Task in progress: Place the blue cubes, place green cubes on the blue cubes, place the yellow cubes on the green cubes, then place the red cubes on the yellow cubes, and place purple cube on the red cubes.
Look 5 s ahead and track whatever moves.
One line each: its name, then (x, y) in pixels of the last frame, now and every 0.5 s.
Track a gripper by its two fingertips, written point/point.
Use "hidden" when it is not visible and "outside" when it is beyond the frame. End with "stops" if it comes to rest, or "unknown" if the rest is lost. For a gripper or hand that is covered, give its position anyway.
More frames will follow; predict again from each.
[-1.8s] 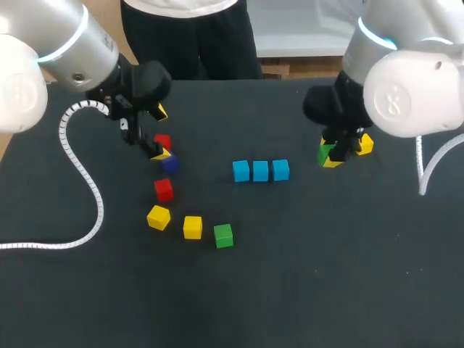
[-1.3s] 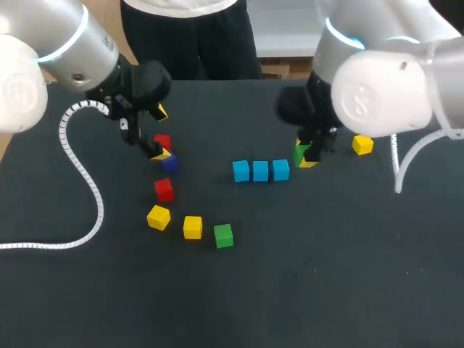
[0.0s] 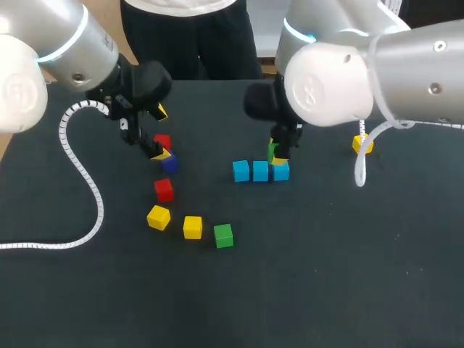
robot's right gripper: (277, 163)/(275, 152) (275, 159)/(273, 149) (276, 159)/(274, 149) (273, 164)/(271, 154) (272, 166)/(270, 155) (272, 167)/(271, 157) (272, 170)/(271, 160) (273, 170)/(272, 160) (273, 170)/(272, 160) (273, 169)/(272, 159) (274, 176)/(271, 149)

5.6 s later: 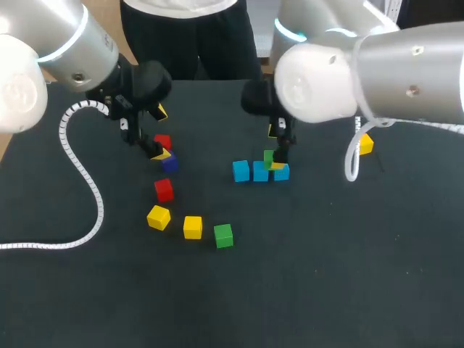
robot's left gripper: (162, 119)/(165, 155) (162, 119)/(165, 155) (162, 119)/(165, 155) (162, 119)/(165, 155) (162, 119)/(165, 155) (168, 123)/(170, 159) (210, 152)/(215, 190) (221, 180)/(229, 217) (230, 208)/(241, 244) (227, 226)/(237, 266) (221, 225)/(230, 265)
robot's right gripper: (277, 167)/(274, 137) (308, 159)/(302, 128) (327, 162)/(320, 130) (334, 163)/(328, 131) (339, 166)/(333, 135) stops

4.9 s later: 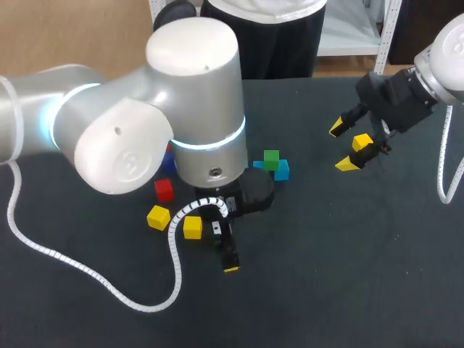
green cube: (223, 236) (223, 236) (223, 236) (223, 236) (223, 236) (223, 236) (224, 236) (223, 216) (219, 185) (223, 163) (233, 149)
robot's left gripper: (221, 227)/(230, 267) (219, 219)/(227, 258) (223, 215)/(231, 253) (225, 217)/(232, 254) (221, 218)/(229, 255) (222, 222)/(227, 249) (223, 229)/(225, 242) (222, 209)/(223, 222) (219, 177)/(219, 190) (222, 153)/(222, 165) (233, 142)/(233, 153)

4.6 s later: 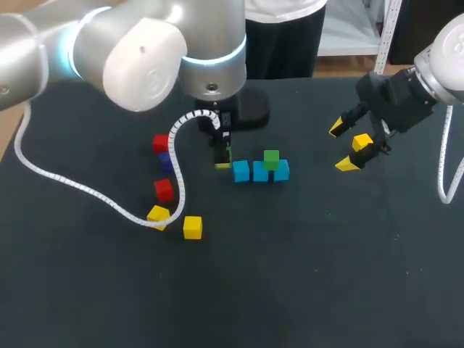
green cube: (223, 158) (236, 147) (242, 147) (244, 147) (245, 149) (248, 155) (249, 161) stops
robot's left gripper: (223, 151)/(223, 163) (236, 141)/(236, 153) (244, 141)/(244, 152) (244, 141)/(244, 152) (244, 142)/(244, 154) (247, 150)/(249, 162) (247, 158)/(249, 169) (248, 157)/(250, 169) stops

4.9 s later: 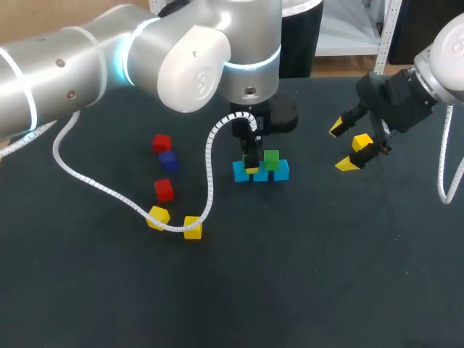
robot's left gripper: (250, 158)/(252, 169) (251, 158)/(252, 169) (250, 156)/(251, 167) (250, 157)/(251, 167) (250, 156)/(251, 167) (251, 156)/(252, 167) (252, 157)/(253, 168) (252, 156)/(253, 167) (251, 157)/(252, 167) (251, 147)/(254, 176) (250, 138)/(254, 170)

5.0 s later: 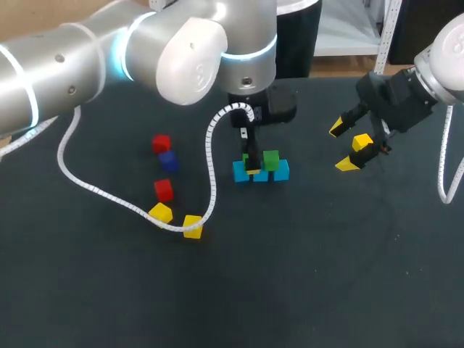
robot's left gripper: (250, 138)/(254, 170) (236, 137)/(240, 171) (227, 139)/(231, 176) (222, 139)/(226, 178) (209, 139)/(209, 177) (209, 136)/(208, 173) (203, 136)/(202, 172) (199, 138)/(199, 174) stops

